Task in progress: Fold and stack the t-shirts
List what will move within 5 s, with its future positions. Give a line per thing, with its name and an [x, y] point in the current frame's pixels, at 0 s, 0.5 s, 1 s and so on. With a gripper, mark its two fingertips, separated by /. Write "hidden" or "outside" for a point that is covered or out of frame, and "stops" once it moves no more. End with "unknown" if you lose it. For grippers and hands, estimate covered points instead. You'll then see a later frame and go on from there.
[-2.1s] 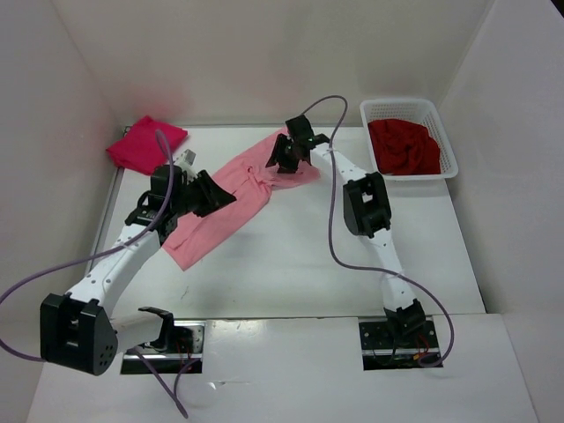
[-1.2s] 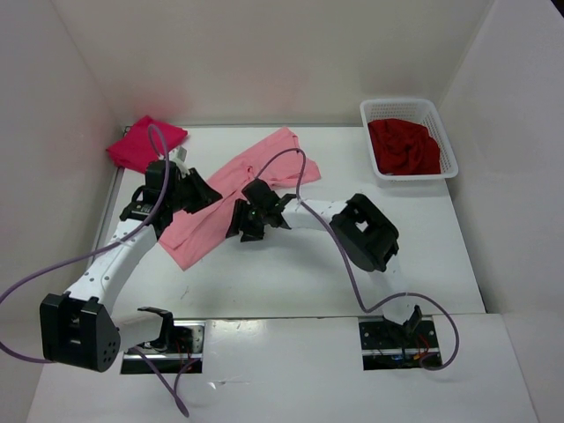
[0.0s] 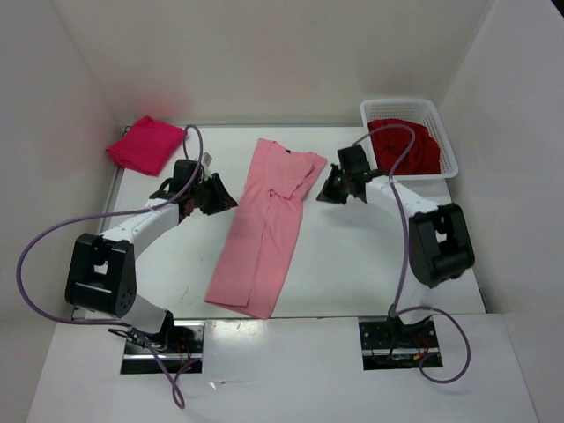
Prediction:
light pink t-shirt: [265, 226] [264, 223] [262, 216] [262, 211] [262, 211] [262, 211] [263, 211] [263, 200] [263, 191] stops
left gripper: [238, 205]/[235, 202] [240, 207]/[238, 204] [230, 220]/[234, 215] [218, 249]/[228, 242] [222, 278]/[233, 271] [229, 283]/[237, 277] [235, 283]/[237, 281] [235, 247]/[236, 245] [235, 203]/[238, 201] [230, 198]/[237, 193] [247, 230]/[254, 226]
right gripper: [316, 199]/[321, 201] [303, 172]/[306, 174] [298, 177]/[303, 180] [301, 216]/[309, 220] [291, 277]/[302, 282] [291, 286]/[298, 289] [295, 281]/[298, 283] [299, 233]/[301, 236] [295, 194]/[298, 197] [290, 191]/[296, 194] [291, 220]/[295, 222]

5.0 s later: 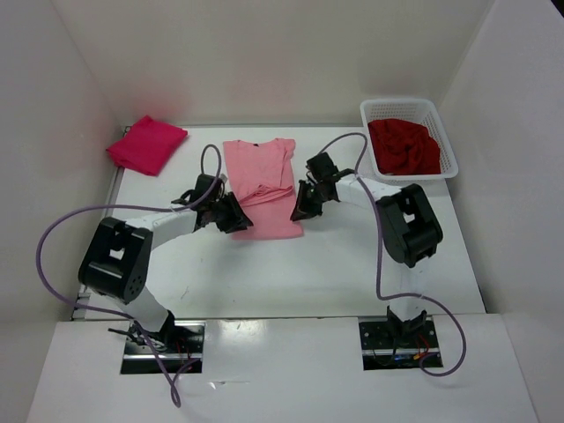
light pink t-shirt: [263, 188] [268, 199] [274, 216] [274, 216] [275, 217] [277, 224] [278, 211] [276, 200] [279, 197] [280, 196] [277, 203]
left gripper: [247, 229]/[254, 225] [251, 244]/[257, 240] [231, 257]/[243, 251] [228, 268]/[240, 261] [235, 263]/[239, 260] [239, 262]/[241, 259] [246, 214]/[248, 212] [239, 183]/[241, 180] [241, 176]/[246, 171] [256, 199]/[263, 194] [255, 225]/[268, 217]
right gripper: [291, 219]/[294, 221] [295, 238]/[299, 240] [300, 258]/[306, 260] [301, 269]/[312, 274] [303, 270]/[309, 273] [311, 271]/[313, 273] [313, 209]/[316, 212] [306, 176]/[309, 179] [307, 172]/[316, 178] [299, 185]/[306, 190] [294, 212]/[298, 214]

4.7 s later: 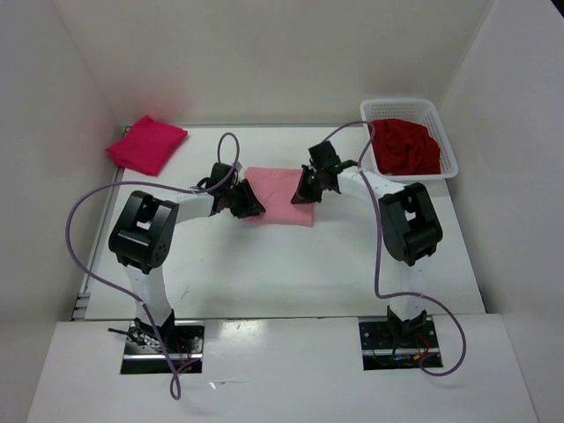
light pink t-shirt: [280, 196] [274, 208] [274, 208] [281, 200] [229, 128] [192, 126] [170, 137] stops
dark red t-shirt: [404, 148] [404, 148] [404, 148] [404, 148] [404, 148] [404, 148] [404, 148] [404, 148] [404, 148] [404, 143] [381, 124]
left gripper: [260, 215]/[266, 211] [251, 231]/[270, 221] [245, 228]/[258, 219] [255, 209]/[261, 204] [217, 125]/[220, 121] [178, 157]/[192, 134] [203, 199]/[223, 177] [238, 221]/[259, 211] [246, 237]/[268, 230] [242, 230]/[264, 222] [227, 207]/[244, 194]
right gripper: [291, 202]/[294, 204] [297, 219]/[300, 221] [299, 211]/[309, 215] [302, 211]/[313, 217] [304, 217]/[316, 222] [305, 216]/[315, 220] [315, 186]/[320, 190] [363, 152]/[371, 163] [394, 137]/[404, 151] [399, 120]/[405, 129] [390, 58]/[393, 63]

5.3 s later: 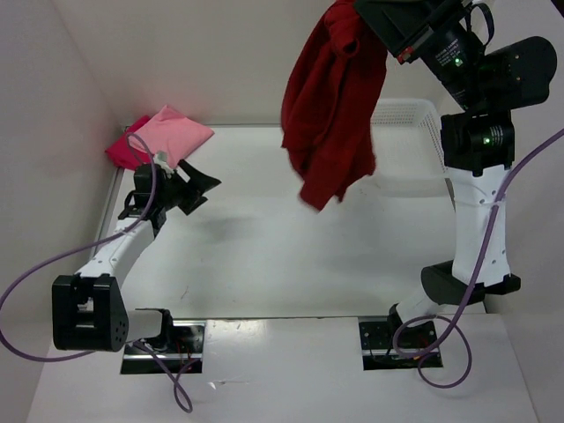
dark red t-shirt: [333, 104] [271, 222] [269, 223] [269, 223] [270, 223] [273, 223] stops
left gripper: [207, 199]/[221, 182] [190, 201]/[204, 182] [225, 225]/[242, 218] [230, 238]/[242, 236] [223, 240]/[230, 236] [208, 252]/[217, 242] [194, 263]/[205, 247] [195, 279]/[201, 264] [206, 257]/[210, 250] [222, 213]/[228, 206] [224, 233]/[244, 229]
right gripper: [354, 4]/[357, 9] [329, 142]/[336, 151] [324, 225]/[330, 231] [320, 256]/[328, 264] [320, 251]/[324, 253] [328, 248]/[331, 250] [336, 245]/[339, 248] [337, 243]/[339, 245] stops

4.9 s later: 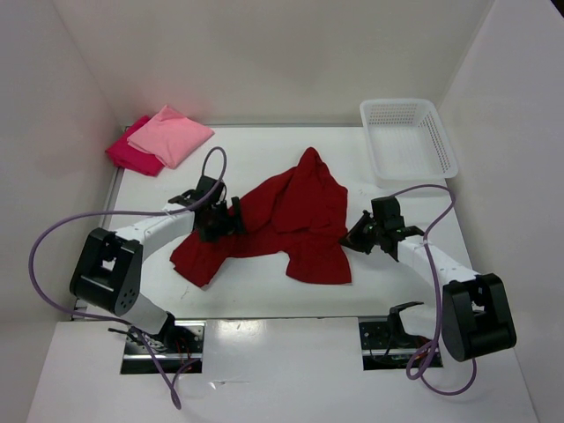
dark red t-shirt: [278, 223] [278, 222] [274, 216] [266, 215] [265, 215] [265, 215] [265, 215] [265, 215] [266, 214] [268, 211] [270, 209]
left gripper: [224, 237]/[246, 233] [225, 214]/[235, 211] [233, 164]/[236, 162] [222, 151]/[240, 149] [195, 236]/[203, 228] [184, 270]/[196, 249] [187, 277]/[193, 261] [186, 274]/[191, 259] [177, 252]/[181, 240] [164, 221]/[168, 213] [152, 190]/[154, 186]
right gripper: [339, 241]/[342, 244] [340, 239]/[342, 242] [341, 241]/[344, 245] [342, 246]/[344, 249] [342, 246]/[345, 249] [341, 245]/[344, 249] [340, 243]/[342, 246] [339, 239]/[342, 243] [338, 243]/[342, 249] [335, 251]/[341, 259] [332, 259]/[340, 268]

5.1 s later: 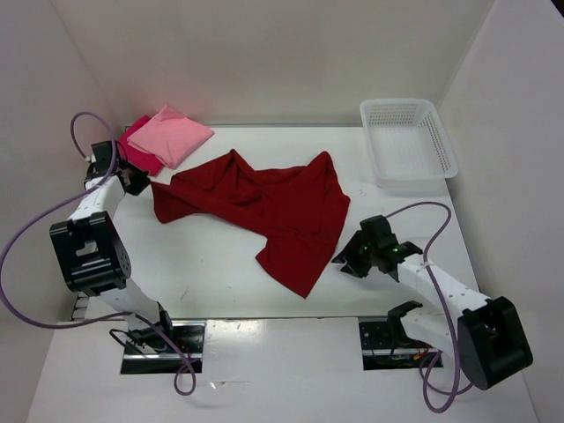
dark red t-shirt: [271, 209] [271, 209] [275, 190] [281, 166] [306, 152] [286, 151] [268, 105] [287, 101] [275, 180] [278, 187] [279, 182]
left gripper: [149, 183]/[151, 180] [157, 190]/[161, 183] [153, 158]/[157, 151] [147, 115]/[149, 110] [106, 55]/[107, 51] [121, 59]/[122, 55] [119, 46]/[120, 41] [135, 98]/[136, 95] [169, 209]/[169, 206] [170, 216]/[171, 213] [172, 200]/[173, 197]
right gripper: [331, 261]/[340, 271] [311, 283]/[317, 292] [331, 217]/[336, 225] [364, 126]/[367, 131] [471, 55]/[471, 61] [419, 35]/[418, 42] [375, 4]/[375, 10] [387, 60]/[388, 64] [354, 234]/[357, 237] [358, 245]/[361, 248] [363, 206]/[366, 210]

